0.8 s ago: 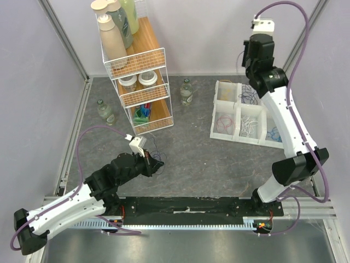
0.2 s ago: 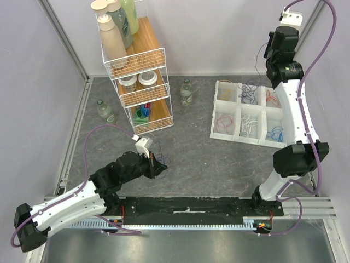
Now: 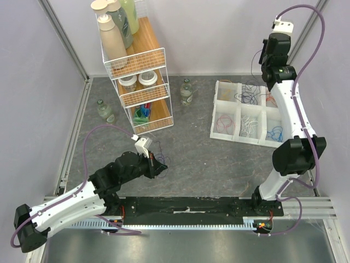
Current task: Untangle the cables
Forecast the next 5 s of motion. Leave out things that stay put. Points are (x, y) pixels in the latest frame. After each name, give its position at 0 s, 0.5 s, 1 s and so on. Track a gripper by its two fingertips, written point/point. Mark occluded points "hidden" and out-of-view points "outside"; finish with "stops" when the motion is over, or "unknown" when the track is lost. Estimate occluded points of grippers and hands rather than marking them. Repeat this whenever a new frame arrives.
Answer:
thin purple cable: (250, 85) (249, 89) (250, 91) (248, 94) stops
thin purple cable: (162, 161) (162, 161) (162, 161) (163, 161) (166, 161) (169, 162) (172, 162) (180, 158) (188, 148) (223, 138) (233, 135)
robot's left gripper: (167, 166)/(167, 166) (166, 166)/(166, 166) (167, 166)/(167, 166) (168, 165)/(168, 165) (167, 162)/(167, 162) (173, 163)/(173, 163) (179, 168)/(179, 168) (177, 170)/(177, 170) (171, 171)/(171, 171) (149, 157)/(150, 157) (144, 157)/(148, 156)
robot's right gripper: (271, 54)/(271, 54) (272, 68)/(272, 68) (264, 79)/(264, 79) (253, 97)/(256, 98) (226, 96)/(239, 96) (185, 170)/(190, 160) (180, 161)/(181, 158) (190, 148)/(190, 148) (213, 124)/(213, 124) (232, 123)/(232, 123) (237, 118)/(237, 118)

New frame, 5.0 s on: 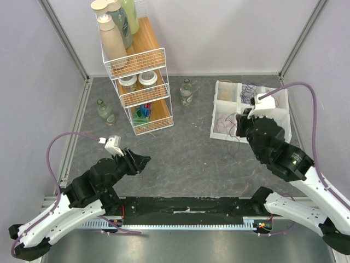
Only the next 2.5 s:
thin purple cable: (234, 135) (232, 95) (257, 83) (253, 88) (249, 96) (249, 95)
robot's left gripper: (145, 157)/(150, 157) (156, 160)/(165, 161) (159, 162)/(167, 164) stops
robot's right gripper: (237, 115)/(237, 115) (255, 55)/(255, 55) (272, 39)/(272, 39) (271, 57)/(271, 57) (251, 85)/(251, 85) (249, 89)/(256, 91)

